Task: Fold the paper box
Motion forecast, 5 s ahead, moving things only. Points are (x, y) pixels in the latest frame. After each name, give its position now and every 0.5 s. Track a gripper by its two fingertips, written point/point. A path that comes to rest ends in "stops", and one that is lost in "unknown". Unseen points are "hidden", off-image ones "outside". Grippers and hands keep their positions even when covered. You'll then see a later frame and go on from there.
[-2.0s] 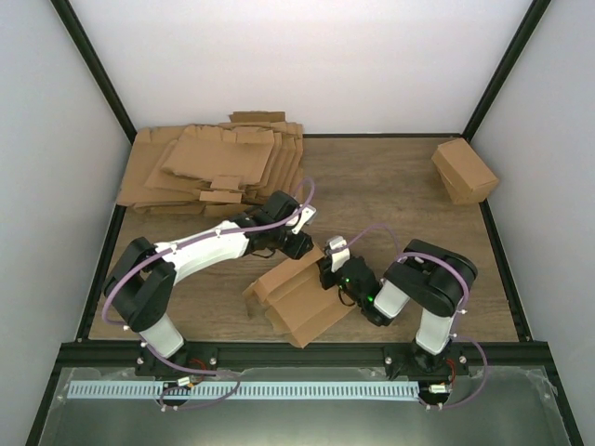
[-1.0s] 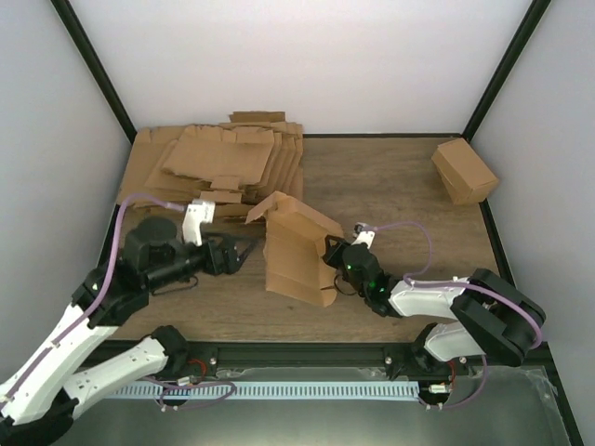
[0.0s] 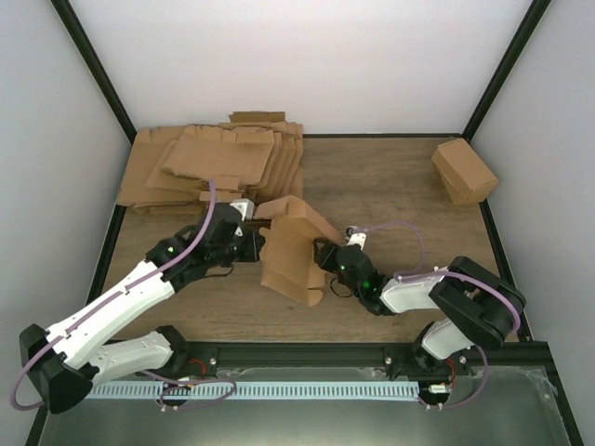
brown cardboard box: (296, 247) (276, 243) (288, 254) stops
robot's left gripper: (263, 240)/(264, 240) (254, 230)/(255, 230) (268, 241)/(269, 242) (271, 243)/(272, 244) (268, 235)/(285, 238) (270, 238)/(284, 241) (273, 244)/(279, 246) stops
robot's right gripper: (315, 240)/(328, 246) (305, 269)/(326, 271) (313, 249)/(332, 251) (316, 237)/(330, 241) (317, 237)/(331, 240) (316, 227)/(338, 220) (298, 214)/(319, 200) (293, 238)/(310, 222) (291, 246)/(310, 224) (289, 237)/(311, 214) (298, 228)/(312, 218)

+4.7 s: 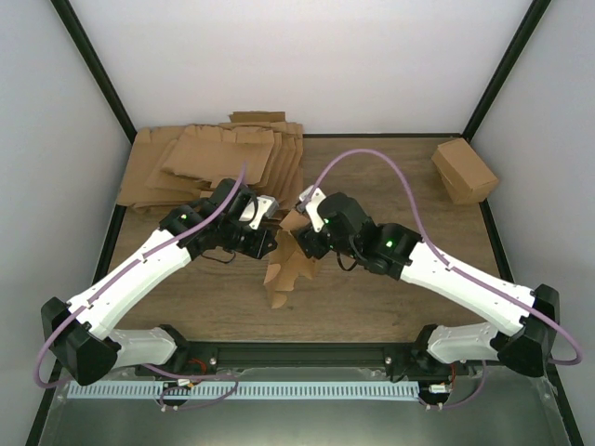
brown cardboard box: (291, 256) (291, 259) (291, 263) (293, 262) (297, 260) (286, 259) (276, 253) (275, 262) (277, 268) (281, 265) (287, 262)
robot's left gripper: (274, 245)/(275, 246) (273, 245)/(275, 246) (275, 244)/(276, 245) (277, 245)/(279, 246) (280, 246)/(281, 247) (277, 242)/(282, 244) (254, 207)/(278, 216) (227, 202)/(262, 212) (224, 226)/(258, 231) stops
robot's right gripper: (293, 231)/(315, 213) (299, 233)/(307, 226) (302, 245)/(315, 233) (303, 248)/(316, 232) (309, 238)/(316, 228) (308, 231)/(311, 228) (306, 225)/(308, 224) (316, 274)/(317, 274) (317, 279)/(323, 277) (316, 275)/(320, 273) (323, 271)/(324, 270)

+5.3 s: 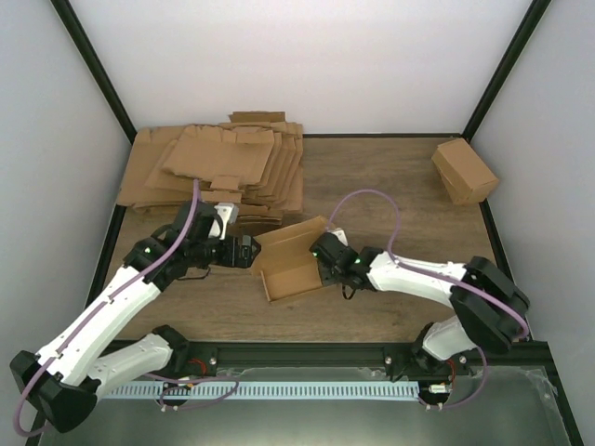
brown cardboard box: (292, 259) (298, 269) (297, 266) (294, 264) (295, 261) (296, 260) (301, 262) (307, 265) (311, 267) stops
robot's left gripper: (228, 243)/(260, 248) (227, 257)/(255, 256) (245, 265)/(265, 265) (252, 266)/(265, 265) (256, 265)/(263, 264) (260, 263)/(267, 261) (265, 264)/(272, 263) (277, 265)/(284, 264) (280, 276)/(288, 277) (276, 279)/(284, 280) (274, 280)/(282, 281)
robot's right gripper: (323, 268)/(339, 264) (315, 245)/(346, 238) (317, 234)/(343, 226) (310, 234)/(328, 225) (311, 237)/(324, 231) (314, 241)/(321, 238) (329, 259)/(334, 258) (330, 259)/(335, 257) (334, 263)/(341, 262) (336, 258)/(352, 256) (331, 242)/(356, 240)

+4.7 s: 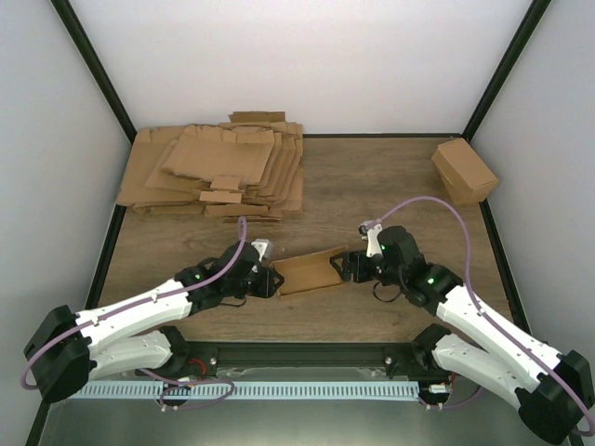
brown cardboard box: (311, 271) (310, 272) (310, 272) (307, 275) (304, 277) (302, 280) (300, 285) (299, 286) (299, 286) (298, 288) (299, 283)
robot's left gripper: (276, 279)/(284, 280) (274, 280)/(284, 282) (259, 276)/(280, 272) (265, 269)/(275, 253) (271, 271)/(276, 262) (274, 279)/(278, 273) (268, 282)/(278, 271) (256, 284)/(272, 272) (258, 299)/(269, 288) (264, 302)/(272, 295) (270, 298)/(275, 295)
robot's right gripper: (330, 260)/(353, 256) (329, 222)/(355, 227) (328, 226)/(350, 237) (327, 237)/(341, 246) (328, 255)/(336, 261) (328, 263)/(333, 267) (330, 269)/(334, 272) (331, 267)/(338, 271) (328, 260)/(344, 265) (329, 281)/(337, 283) (329, 278)/(335, 280)

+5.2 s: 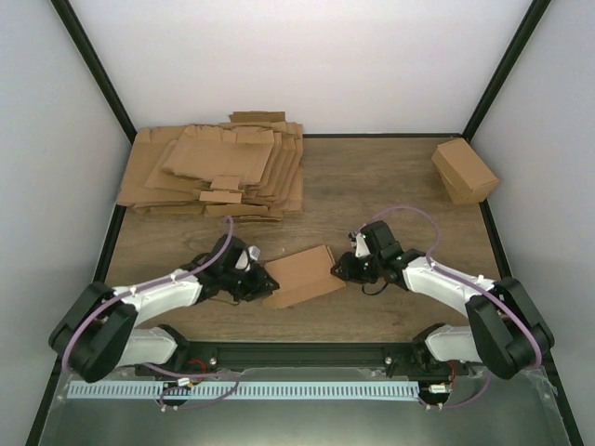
brown cardboard box: (302, 277) (304, 268) (306, 261) (305, 261) (305, 261) (305, 262) (305, 264) (302, 272) (303, 267) (309, 235) (308, 238)
robot's left gripper: (273, 290)/(279, 286) (263, 260)/(282, 257) (264, 283)/(281, 287) (264, 286)/(283, 289) (263, 277)/(283, 276) (264, 267)/(281, 264) (258, 264)/(274, 261) (257, 266)/(273, 263) (258, 263)/(273, 261) (274, 260)/(284, 258) (292, 260)/(297, 259)
robot's right gripper: (331, 272)/(337, 273) (330, 257)/(346, 258) (314, 262)/(333, 258) (323, 266)/(345, 263) (330, 268)/(352, 266) (299, 224)/(316, 216) (297, 238)/(306, 234) (303, 247)/(308, 245) (304, 246)/(308, 246) (314, 233)/(317, 233) (312, 230)/(316, 230)

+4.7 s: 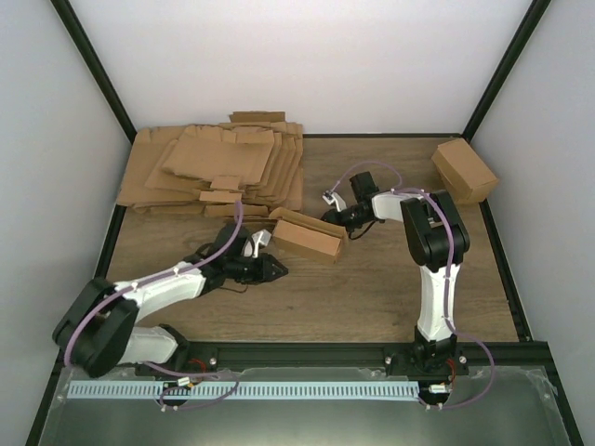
brown cardboard box: (309, 235) (308, 241) (312, 256) (307, 258) (298, 263) (305, 259) (315, 252) (324, 246) (311, 260) (303, 263) (303, 260)
robot's left gripper: (282, 272)/(288, 271) (297, 252)/(302, 251) (301, 260)/(307, 259) (295, 262)/(301, 261) (278, 277)/(286, 275) (289, 263)/(297, 261) (300, 261)/(308, 259) (315, 253)/(323, 252) (298, 269)/(306, 268) (283, 277)/(293, 275) (255, 238)/(266, 235)
robot's right gripper: (314, 231)/(317, 231) (309, 236)/(312, 236) (305, 253)/(309, 252) (309, 250)/(315, 248) (307, 251)/(317, 248) (316, 249)/(324, 248) (324, 247)/(331, 247) (327, 254)/(331, 254) (313, 269)/(317, 268) (313, 258)/(318, 257) (303, 243)/(330, 234)

